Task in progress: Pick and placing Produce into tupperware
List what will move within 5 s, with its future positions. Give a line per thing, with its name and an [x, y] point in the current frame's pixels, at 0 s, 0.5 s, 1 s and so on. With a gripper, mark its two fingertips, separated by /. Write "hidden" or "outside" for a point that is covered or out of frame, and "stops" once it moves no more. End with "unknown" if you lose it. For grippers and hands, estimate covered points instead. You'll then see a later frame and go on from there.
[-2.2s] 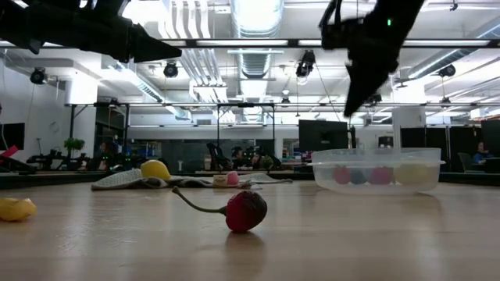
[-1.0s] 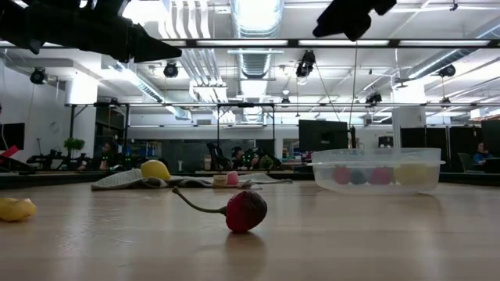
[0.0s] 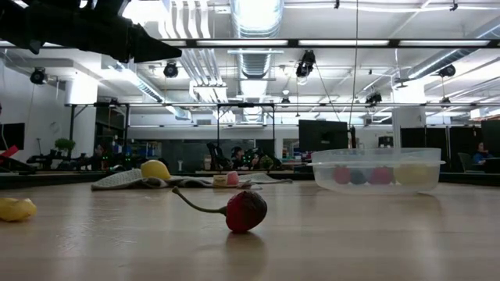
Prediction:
red cherry pepper with stem: [245, 211] [245, 211] [245, 211] [245, 211] [245, 211] [245, 211] [245, 211] [246, 212] [255, 209] [281, 154] [309, 98]
robot's right gripper: outside [253, 6]/[235, 43] [239, 127]/[230, 136] [242, 190]/[241, 185] [237, 220]/[239, 207] [241, 235]/[244, 220] [244, 236]/[246, 221] [247, 232]/[248, 227] [252, 232]/[252, 232] [268, 168]/[267, 167] [311, 81]/[311, 81]

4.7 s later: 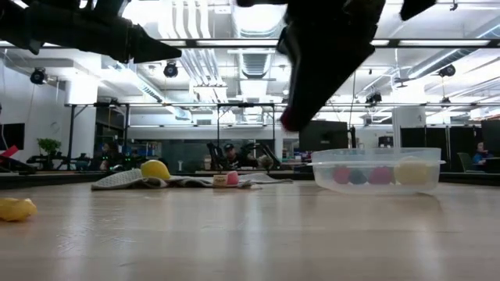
red cherry pepper with stem: [294, 119] [320, 84] [343, 67] [353, 116] [364, 146] [367, 159] [368, 167] [367, 170] stops
robot's right gripper: [290, 132]/[290, 131] [319, 51]/[318, 51] [344, 68]/[344, 68] [355, 121]/[355, 121] [362, 149]/[362, 149] [367, 161]/[367, 161] [366, 166]/[365, 166] [364, 166]/[364, 165] [357, 161]/[356, 161] [318, 116]/[317, 118] [294, 30]/[291, 34]

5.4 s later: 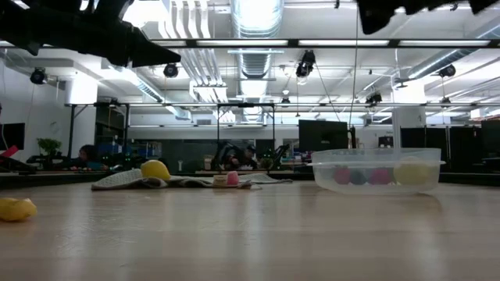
robot's left gripper: [180, 57]/[180, 58] [181, 52]/[181, 53] [181, 49]/[182, 50] [182, 48]/[182, 48] [182, 46]/[183, 46] [173, 68]/[176, 69] [172, 104]/[163, 111] [168, 118]/[158, 129] [165, 130]/[153, 133] [162, 142]/[152, 145] [157, 169]/[145, 173]
robot's right gripper: outside [387, 17]/[382, 21] [400, 36]/[396, 39] [399, 58]/[398, 58] [393, 59]/[393, 60] [393, 61]/[393, 61] [394, 65]/[394, 65] [394, 69]/[394, 69] [395, 75]/[395, 75] stops

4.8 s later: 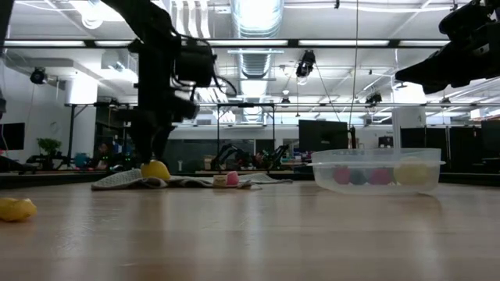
yellow lemon half: [155, 171] [156, 172] [157, 172] [157, 172] [157, 172] [177, 153] [217, 122] [260, 91] [303, 77] [330, 108] [338, 125]
robot's left gripper: [160, 161]/[148, 165] [162, 171]/[150, 175] [160, 179]/[147, 184] [161, 178]/[149, 183] [159, 177]/[149, 180] [168, 163]/[159, 166] [221, 128]/[214, 131] [268, 93]/[262, 94] [306, 88]/[301, 90] [333, 117]/[327, 121] [351, 134]/[344, 140]

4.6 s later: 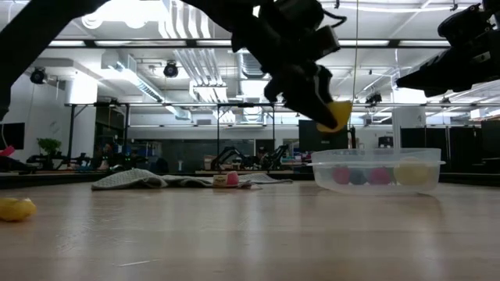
yellow lemon half: [334, 116] [339, 127] [344, 137] [346, 149] [346, 161] [346, 171] [341, 172] [335, 172] stops
robot's left gripper: [341, 117]/[334, 121] [351, 139]/[344, 145] [349, 142]/[341, 148] [348, 142]/[341, 149] [332, 137]/[325, 144] [289, 142]/[279, 149] [257, 142]/[250, 145] [231, 170]/[224, 173] [237, 173]/[231, 176] [235, 180]/[229, 183] [236, 180]/[231, 183]

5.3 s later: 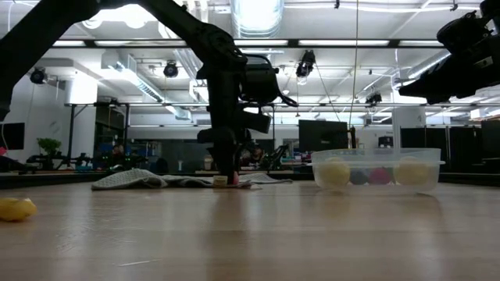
pink radish piece: [231, 178] [231, 167] [246, 139] [281, 113] [312, 103] [331, 117] [339, 144] [338, 147] [336, 149] [334, 151] hidden
robot's left gripper: [235, 181]/[231, 182] [234, 168]/[232, 169] [247, 139]/[246, 139] [283, 111]/[281, 112] [314, 103]/[312, 105] [334, 118]/[332, 119] [341, 146]/[340, 148] [339, 148]/[337, 150] [340, 147]/[336, 151] [340, 145]/[331, 153] [330, 125]/[320, 137]

